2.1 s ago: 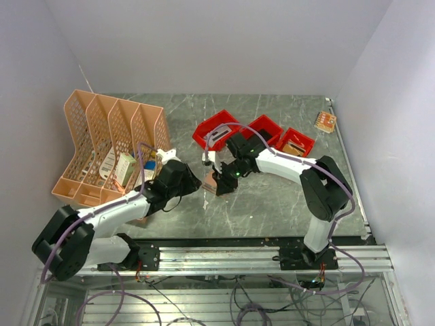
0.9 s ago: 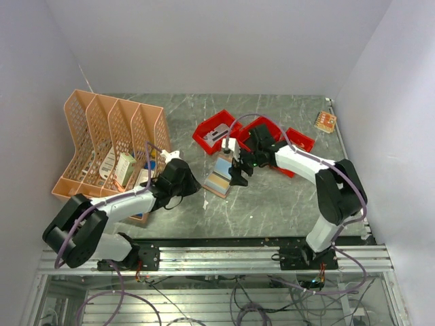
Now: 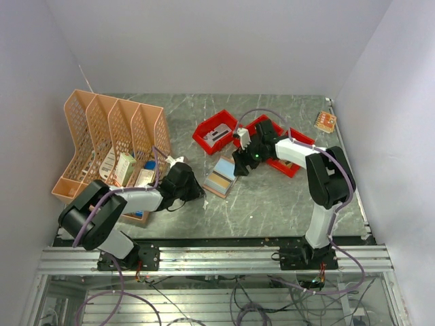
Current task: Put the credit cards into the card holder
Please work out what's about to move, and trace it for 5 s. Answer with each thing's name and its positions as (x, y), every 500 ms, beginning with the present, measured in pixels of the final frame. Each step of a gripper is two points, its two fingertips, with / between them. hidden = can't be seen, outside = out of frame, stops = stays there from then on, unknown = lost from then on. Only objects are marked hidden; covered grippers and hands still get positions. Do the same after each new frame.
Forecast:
tan leather card holder: (220, 177) (218, 181) (217, 184) (217, 185) (219, 185) (221, 184) (223, 184) (221, 194) (222, 190) (224, 184) (225, 185)
robot's left gripper: (202, 193)/(204, 192) (204, 191)/(207, 190) (206, 189)/(208, 189) (208, 189)/(210, 188) (212, 183)/(214, 182) (215, 179)/(217, 178) (206, 171)/(210, 169) (210, 190)/(210, 190) (215, 194)/(215, 194) (216, 189)/(216, 189) (220, 178)/(220, 178)
robot's right gripper: (234, 174)/(243, 165) (231, 173)/(233, 170) (219, 192)/(221, 180) (220, 197)/(223, 177) (220, 198)/(224, 177) (222, 189)/(225, 178) (224, 190)/(225, 186) (222, 201)/(223, 198) (223, 201)/(224, 191) (236, 179)/(241, 163) (232, 163)/(233, 148)

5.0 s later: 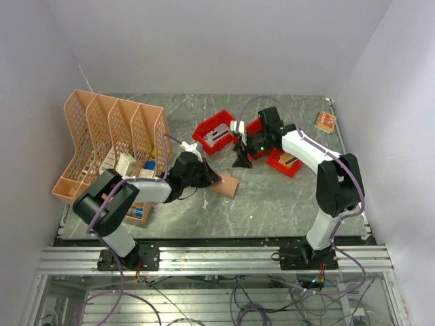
robot's right gripper: (233, 165)/(233, 150) (235, 172)/(233, 160) (231, 174)/(230, 167) (229, 171)/(229, 168) (228, 171)/(228, 169) (228, 171)/(228, 169) (228, 170)/(228, 168) (228, 171)/(228, 169) (228, 169)/(228, 169) (228, 178)/(228, 178) (228, 181)/(228, 180)

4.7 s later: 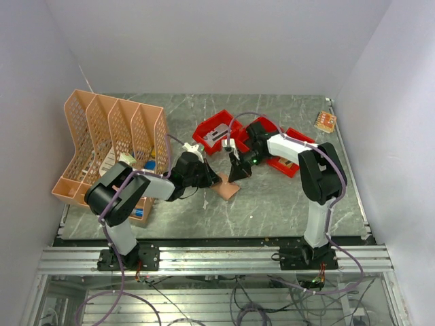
robot's left gripper: (221, 180)/(221, 180) (221, 180)/(221, 180) (221, 180)/(221, 180) (221, 180)/(221, 180) (222, 180)/(222, 180) (222, 180)/(222, 180) (222, 180)/(222, 180) (222, 180)/(222, 180) (220, 182)/(220, 182) (219, 189)/(219, 189) (220, 188)/(220, 188)
robot's right gripper: (229, 181)/(229, 181) (229, 180)/(229, 179) (233, 180)/(233, 179) (236, 177)/(236, 177) (239, 177)/(239, 176) (239, 179)/(240, 178) (238, 178)/(238, 176) (237, 177)/(237, 176) (234, 173)/(234, 173) (232, 172)/(232, 171) (226, 178)/(226, 177)

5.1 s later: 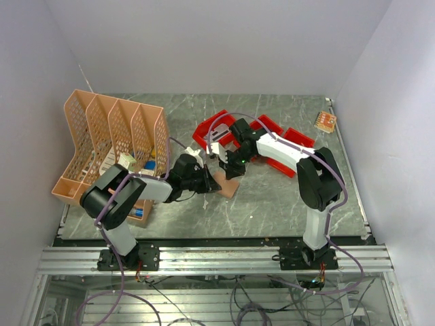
robot's left gripper: (221, 188)/(221, 188) (221, 187)/(221, 187) (222, 184)/(222, 184) (222, 183)/(222, 183) (222, 183)/(222, 183) (222, 183)/(222, 183) (222, 183)/(222, 183) (222, 183)/(222, 183) (222, 183)/(222, 183) (224, 171)/(224, 171) (225, 175)/(225, 175)

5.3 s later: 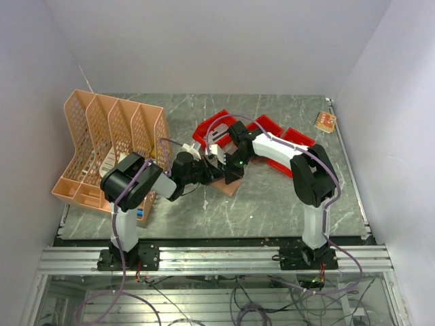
tan leather card holder: (226, 183) (226, 183) (225, 182) (226, 182) (228, 182) (229, 183) (234, 184) (238, 185) stops
robot's left gripper: (226, 175)/(226, 175) (224, 174)/(224, 174) (214, 172)/(214, 172) (210, 178)/(215, 178) (225, 187)/(228, 187) (213, 171)/(218, 171) (218, 179)/(218, 179) (219, 189)/(220, 189) (235, 183)/(235, 183) stops
robot's right gripper: (226, 184)/(226, 183) (225, 185)/(225, 184) (233, 180)/(231, 170) (234, 175)/(233, 163) (237, 175)/(236, 165) (242, 176)/(241, 167) (245, 176)/(245, 167) (246, 178)/(244, 166) (241, 179)/(238, 171) (240, 177)/(238, 171) (239, 175)/(238, 172)

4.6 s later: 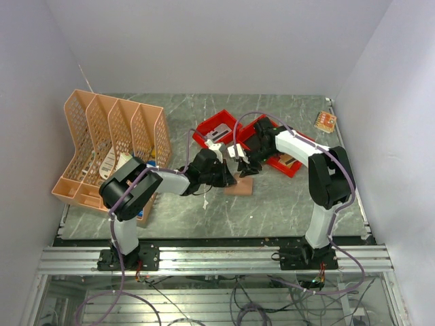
robot's right gripper: (240, 177)/(238, 172) (239, 175)/(238, 172) (239, 174)/(238, 171) (239, 175)/(238, 173) (239, 175)/(238, 172) (239, 175)/(238, 172) (239, 175)/(238, 172) (239, 175)/(238, 172) (240, 175)/(239, 174) (240, 179)/(240, 179) (240, 182)/(239, 181)

